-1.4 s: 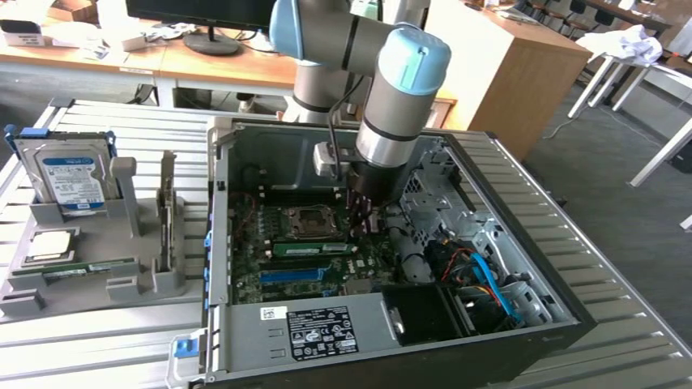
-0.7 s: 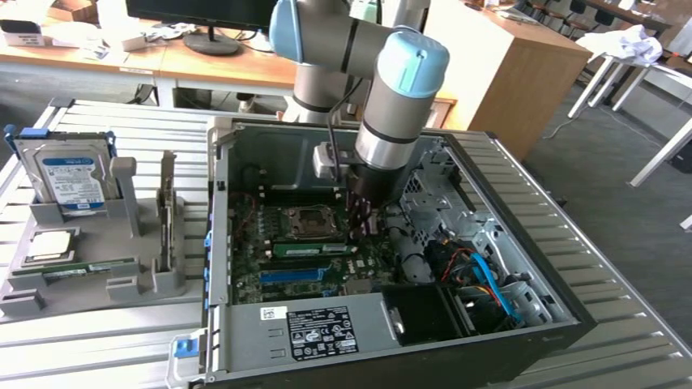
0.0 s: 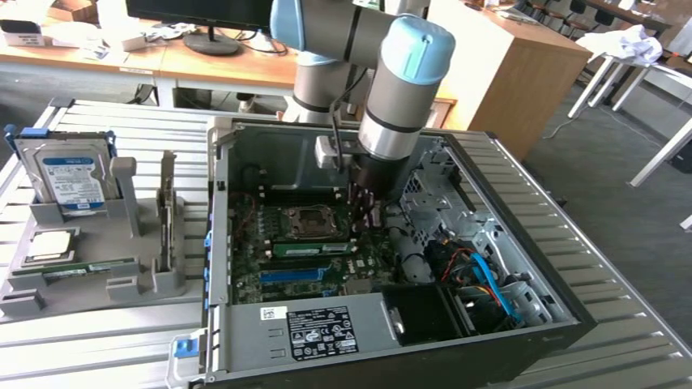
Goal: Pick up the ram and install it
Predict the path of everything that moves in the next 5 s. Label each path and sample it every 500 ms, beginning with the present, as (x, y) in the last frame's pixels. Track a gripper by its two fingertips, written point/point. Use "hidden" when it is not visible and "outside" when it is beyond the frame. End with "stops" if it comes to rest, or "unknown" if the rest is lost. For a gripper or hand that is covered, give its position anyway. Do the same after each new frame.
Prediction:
gripper: (353, 237)/(353, 237) (348, 235)/(348, 236) (335, 236)/(335, 236) (322, 236)/(322, 236) (308, 237)/(308, 237) (296, 239)/(296, 239) (288, 242)/(288, 243) (284, 244)/(284, 245) (284, 246)/(284, 246) (285, 243)/(285, 243) (296, 242)/(296, 242)

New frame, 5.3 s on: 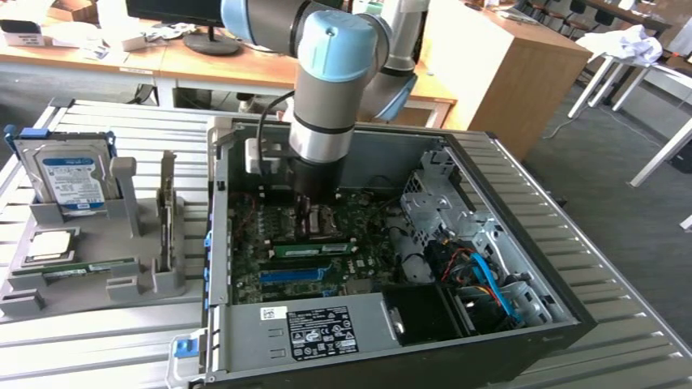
gripper: (302, 242)/(302, 242) (308, 240)/(308, 240) (313, 238)/(313, 238) (320, 237)/(320, 237) (326, 235)/(326, 236) (333, 234)/(333, 234) (339, 233)/(339, 233) (344, 230)/(344, 230) (349, 225)/(349, 226) (354, 223)/(354, 223) (359, 221)/(360, 221)

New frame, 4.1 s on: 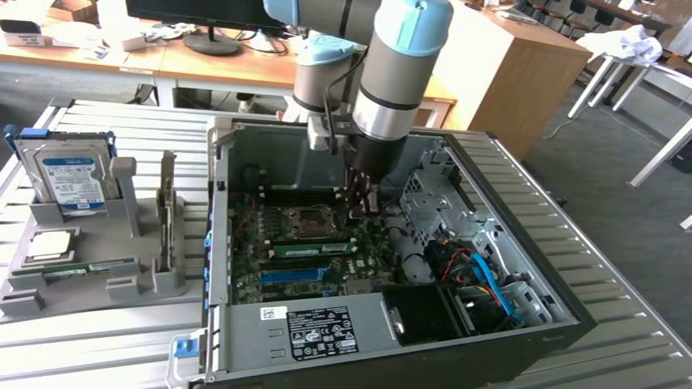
gripper: (350, 225)/(350, 225) (355, 223)/(355, 223) (360, 221)/(360, 221) (366, 219)/(366, 219) (372, 218)/(372, 218) (377, 216)/(377, 216) stops

